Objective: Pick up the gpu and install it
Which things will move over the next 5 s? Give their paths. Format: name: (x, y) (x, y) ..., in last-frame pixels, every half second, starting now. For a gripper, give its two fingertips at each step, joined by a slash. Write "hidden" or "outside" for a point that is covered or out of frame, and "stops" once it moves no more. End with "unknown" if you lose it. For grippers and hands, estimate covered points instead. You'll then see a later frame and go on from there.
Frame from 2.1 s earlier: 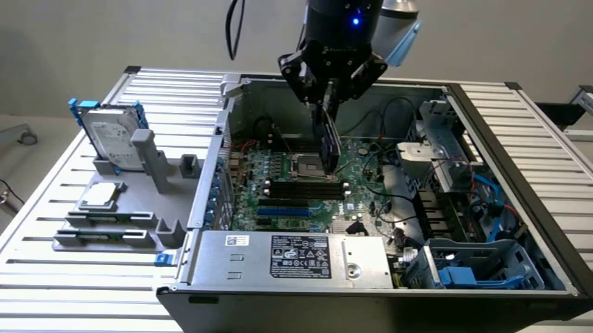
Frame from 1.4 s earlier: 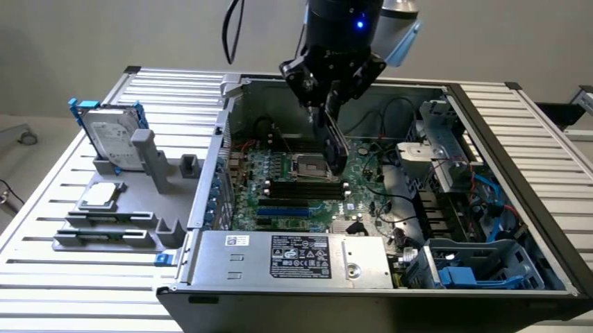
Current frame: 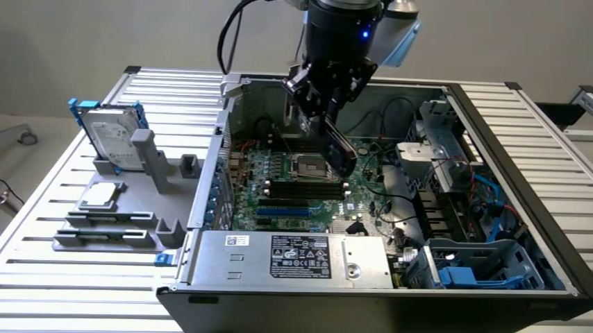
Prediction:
black graphics card: (322, 138) (320, 139) (319, 141) (318, 142) (317, 144) (316, 146) (315, 147) (314, 148) stops
gripper: (325, 126)/(316, 129) (324, 129)/(316, 133) (323, 132)/(315, 137) (322, 134)/(315, 139) (321, 136)/(315, 141) (320, 137)/(315, 143) (319, 139)/(315, 145) (318, 140)/(315, 147) (317, 142)/(315, 149) stops

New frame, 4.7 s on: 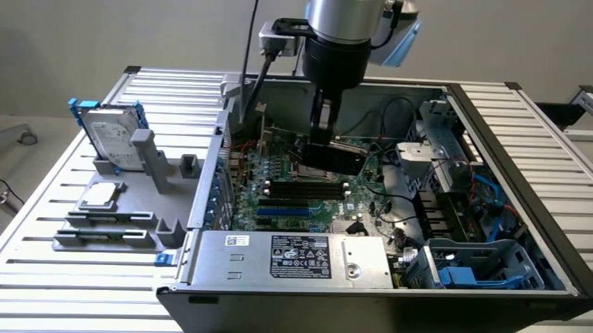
black graphics card: (314, 151) (314, 153) (313, 155) (312, 158) (308, 161) (300, 162) (299, 165) (298, 169) (297, 172) (297, 176) (291, 179)
gripper: (317, 144)/(316, 151) (316, 146)/(316, 154) (316, 149)/(316, 156) (314, 152)/(314, 160) (310, 155)/(310, 163) (303, 156)/(303, 164) (303, 159)/(303, 167) (300, 163)/(300, 171) (300, 166)/(300, 174) (299, 170)/(299, 178) (293, 173)/(293, 182)

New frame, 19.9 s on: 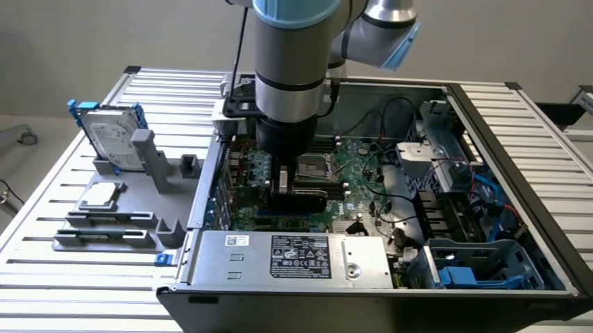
gripper: (280, 192)/(280, 201) (280, 193)/(280, 201) (281, 193)/(281, 201) (281, 192)/(281, 202) (281, 186)/(281, 206) (281, 180)/(281, 204) (280, 176)/(281, 195) (280, 179)/(280, 188) (280, 183)/(280, 184) stops

